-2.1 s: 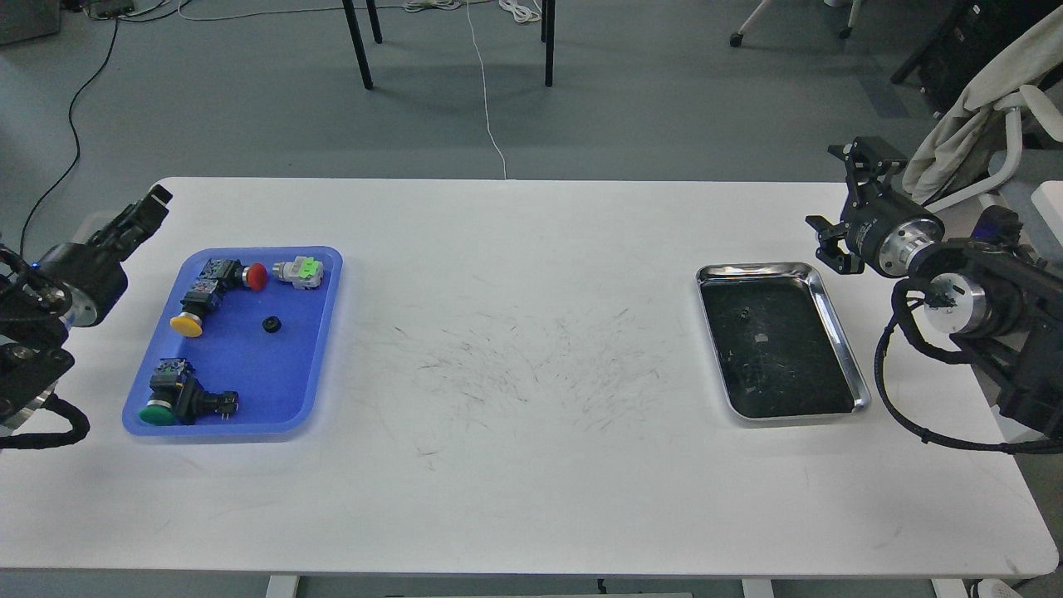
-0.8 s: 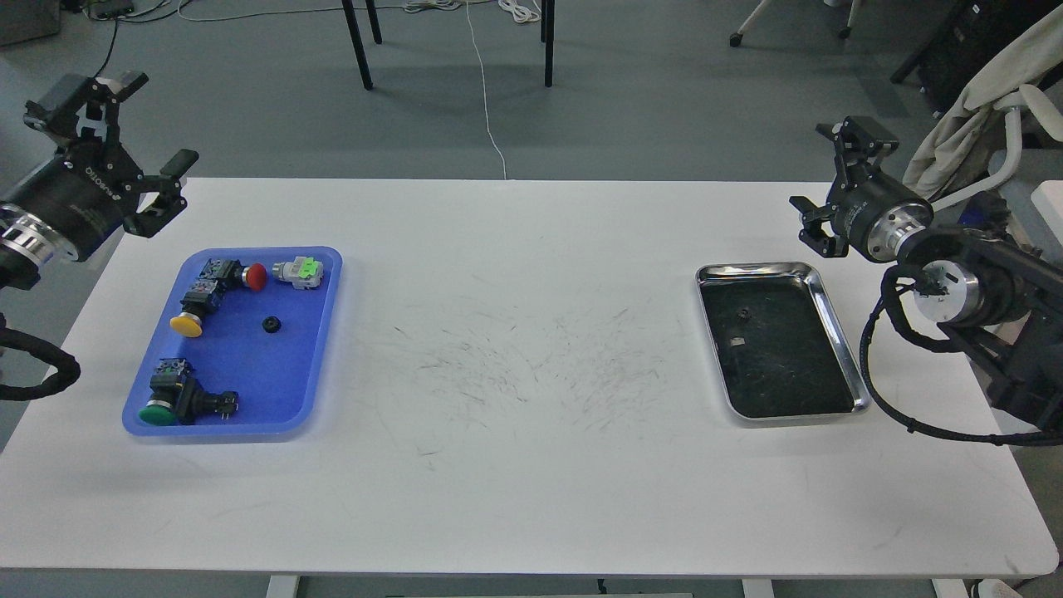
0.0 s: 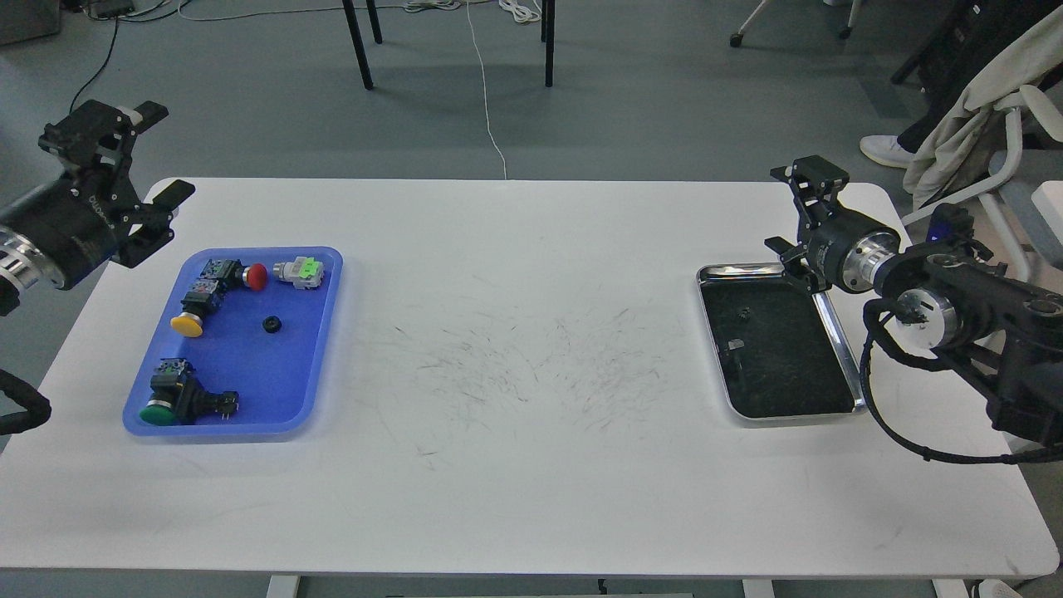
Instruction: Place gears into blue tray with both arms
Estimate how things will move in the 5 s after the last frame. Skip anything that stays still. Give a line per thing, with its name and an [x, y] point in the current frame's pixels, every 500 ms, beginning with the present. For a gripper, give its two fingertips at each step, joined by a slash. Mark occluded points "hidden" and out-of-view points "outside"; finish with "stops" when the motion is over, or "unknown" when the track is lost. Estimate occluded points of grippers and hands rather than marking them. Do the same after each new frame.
small black gear: [742, 311] [742, 311] [742, 311] [742, 311] [742, 311] hidden hidden hidden [736, 312] [733, 296] [694, 240]
robot's left gripper: [159, 109]/[188, 181] [198, 147]/[202, 210] [234, 158]/[233, 217] [254, 161]/[252, 217] [251, 158]/[248, 214] [249, 157]/[246, 214] [248, 158]/[245, 214] [245, 159]/[242, 215] [241, 158]/[238, 215] [239, 158]/[236, 215] [233, 153]/[231, 210]
robot's right gripper: [781, 174]/[774, 237] [751, 239]/[781, 289] [757, 246]/[804, 277] [769, 284]/[820, 292] [731, 302]/[780, 304] [744, 312]/[785, 313] [729, 308]/[766, 307] [744, 316]/[760, 316] [744, 321]/[744, 321] [741, 308]/[741, 308] [726, 231]/[727, 232]

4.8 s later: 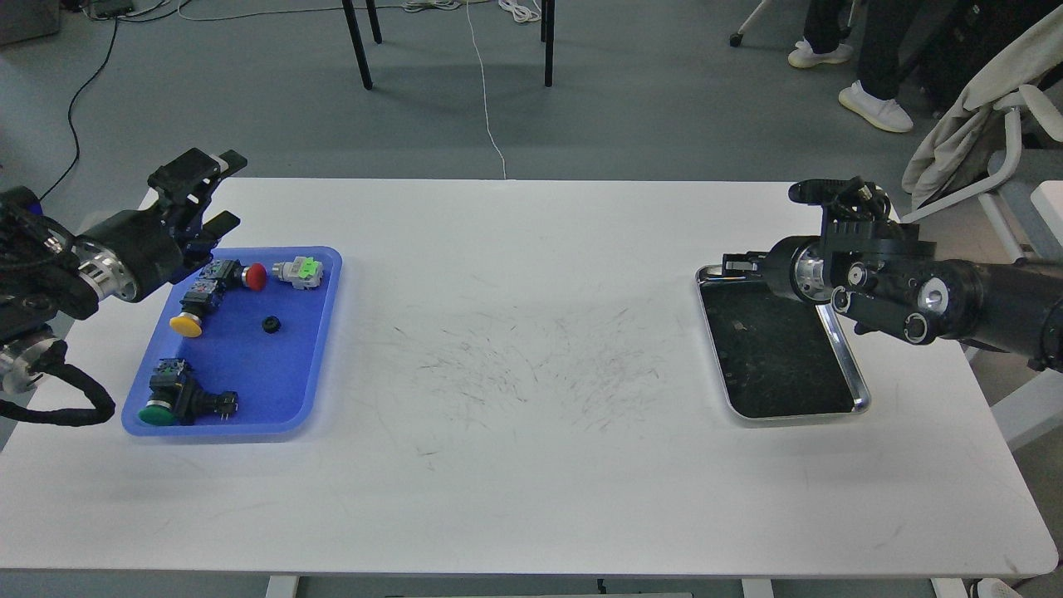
small black gear: [731, 262] [611, 190] [534, 219] [474, 272] [422, 293] [420, 212] [455, 305] [445, 374] [441, 418] [445, 432] [441, 434]
robot's left gripper: [238, 157]/[236, 213] [211, 148]/[210, 206] [187, 148]/[187, 207] [179, 148]/[178, 207] [158, 147]/[159, 208] [142, 146]/[143, 208] [113, 142]/[116, 206] [97, 139]/[101, 204] [91, 136]/[97, 202] [77, 130]/[84, 198] [72, 128]/[80, 195]
robot's right gripper: [738, 272]/[739, 272] [618, 186]/[619, 186] [546, 215]/[547, 215] [475, 262]/[475, 262] [429, 305]/[429, 305] [426, 216]/[427, 216] [457, 329]/[458, 330] [445, 400]/[445, 400] [445, 424]/[446, 424] [447, 435]/[455, 435] [446, 430]/[462, 428]

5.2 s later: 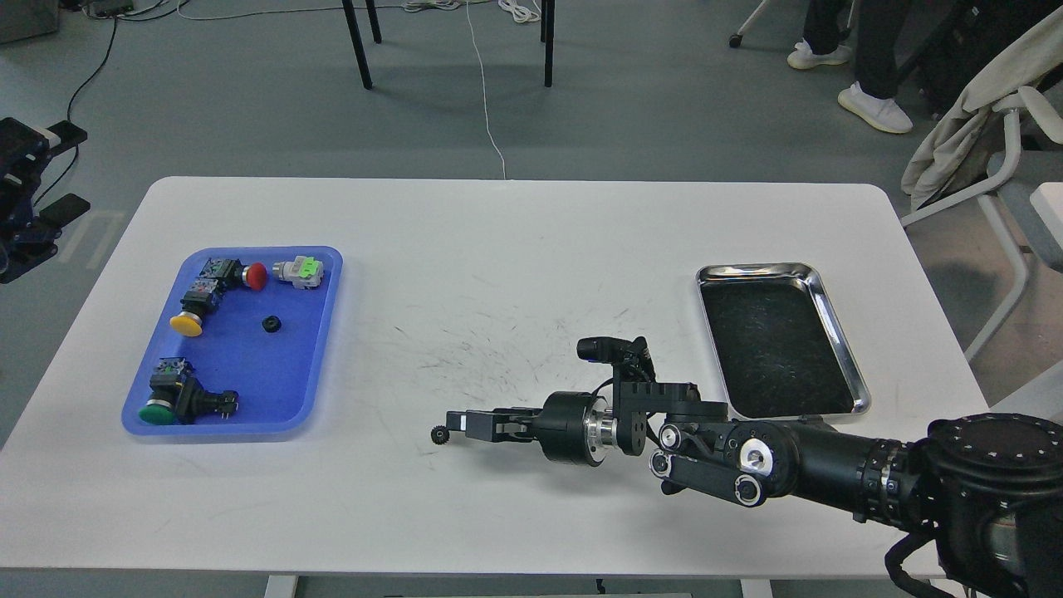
robot's left gripper: [73, 128]/[81, 195] [72, 127]/[80, 194] [84, 102]/[98, 174] [247, 244]/[223, 280] [375, 389]/[340, 392] [424, 425]/[387, 408] [404, 432]/[370, 393] [392, 398]/[367, 342] [416, 421]/[399, 356] [436, 461]/[433, 391] [443, 475]/[440, 407]
robot's right gripper: [448, 425]/[470, 424] [437, 349]/[467, 354] [463, 196]/[482, 224] [574, 118]/[581, 159] [655, 79]/[652, 130] [741, 110]/[721, 171] [729, 121]/[714, 181] [729, 128]/[715, 188] [732, 136]/[720, 194] [750, 141]/[735, 199] [775, 140]/[747, 198]

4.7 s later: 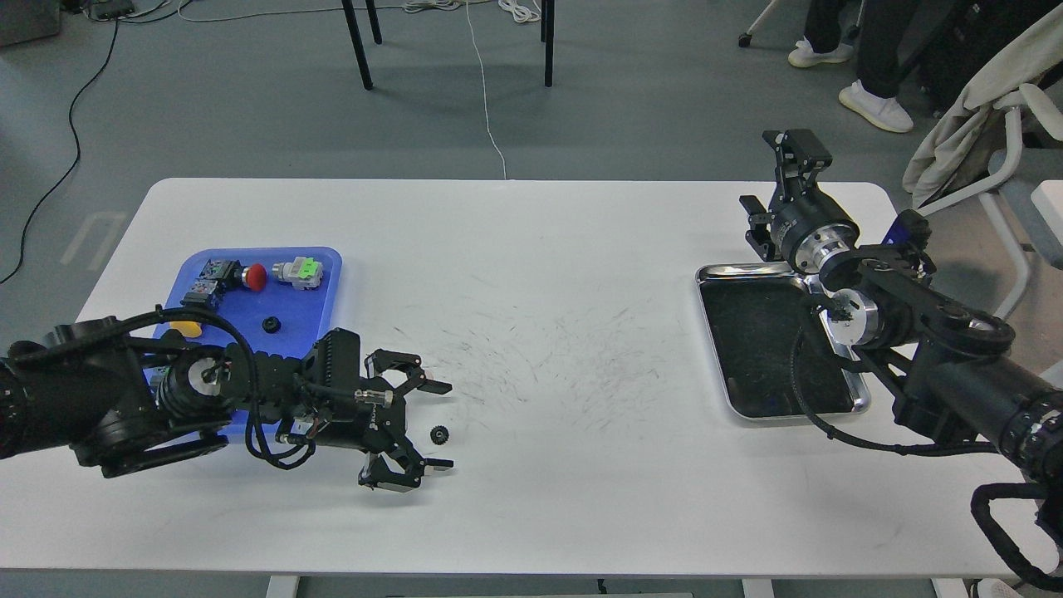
small black gear: [440, 435] [440, 435] [440, 435] [440, 435] [440, 435] [440, 435] [443, 437] [425, 366] [333, 337] [268, 344] [261, 355]
robot's left gripper: [452, 465]/[449, 396] [443, 478]/[439, 411] [440, 470]/[435, 409] [436, 452]/[432, 413] [437, 456]/[434, 424] [436, 458]/[435, 435] [437, 450]/[436, 438] [435, 377]/[434, 370] [330, 334]/[328, 327] [248, 354]/[244, 348] [268, 359]/[262, 348]
robot's right gripper: [771, 136]/[748, 194] [772, 149]/[744, 206] [768, 191]/[740, 246] [766, 188]/[739, 243] stops

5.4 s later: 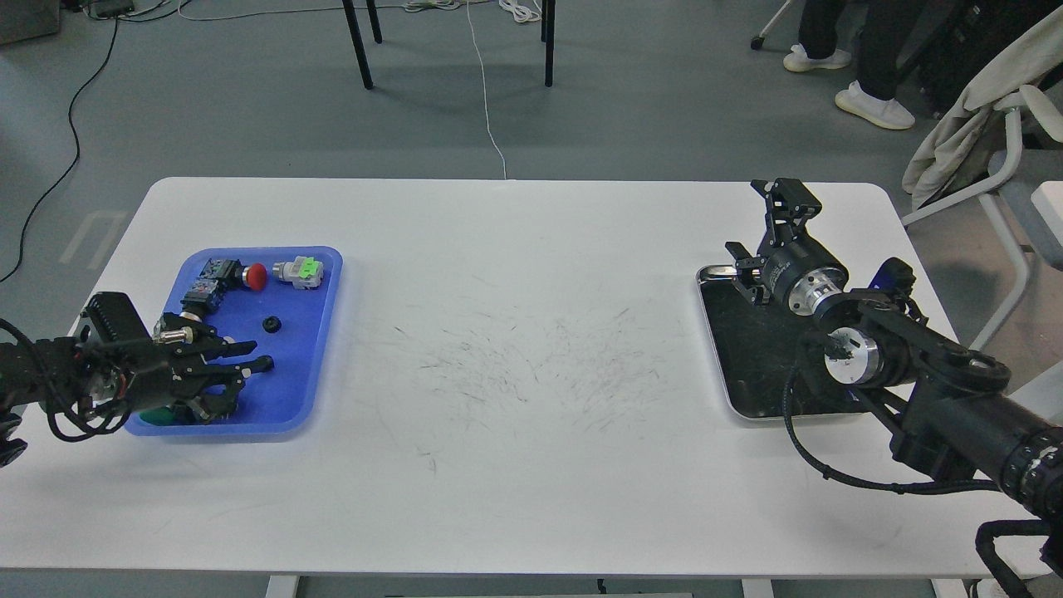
robot's left gripper: [267, 366]/[256, 348] [265, 328]/[248, 308] [159, 65]/[131, 66] outside/[71, 25] [166, 56]/[192, 124] [193, 52]/[238, 123] [244, 56]/[290, 124] [189, 28]/[247, 94] [263, 80]/[302, 145] [245, 67]/[287, 132] [224, 70]/[268, 136]
robot's right gripper: [759, 185]/[734, 241] [761, 185]/[736, 241] [777, 175]/[751, 232] [807, 130]/[778, 192] [815, 78]/[781, 145] [778, 72]/[739, 141] [743, 75]/[706, 142] [714, 69]/[679, 136] [730, 64]/[691, 130] [813, 61]/[769, 130] [812, 65]/[768, 133]

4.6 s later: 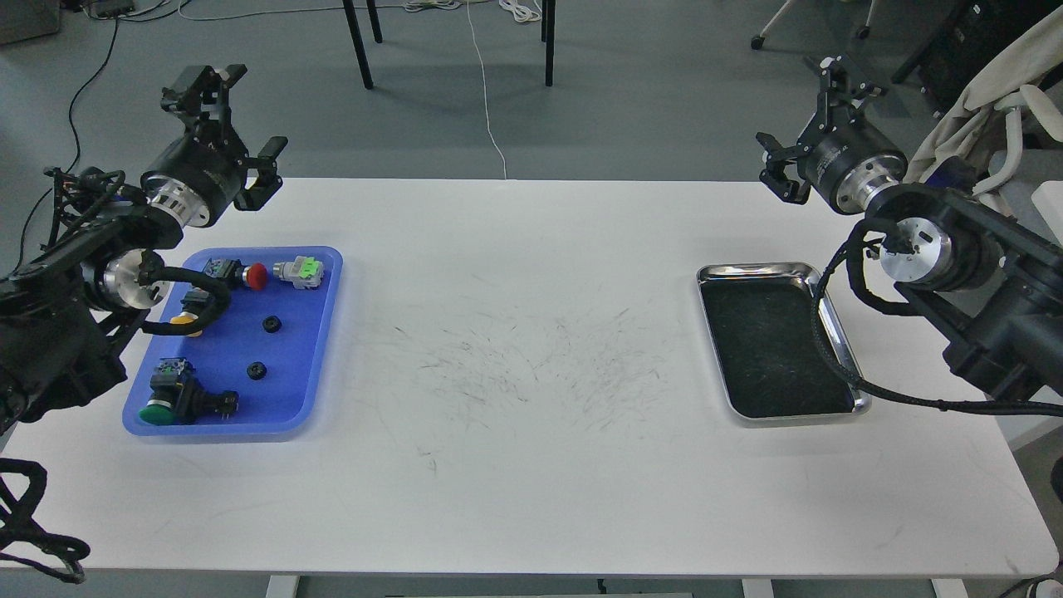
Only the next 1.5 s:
robot's left gripper: [240, 72]/[280, 137] [226, 71]/[269, 137] [227, 77]/[271, 143] [208, 69]/[258, 134]
robot's right gripper: [812, 61]/[767, 131] [814, 64]/[769, 133] [799, 76]/[758, 144] [795, 75]/[754, 143]

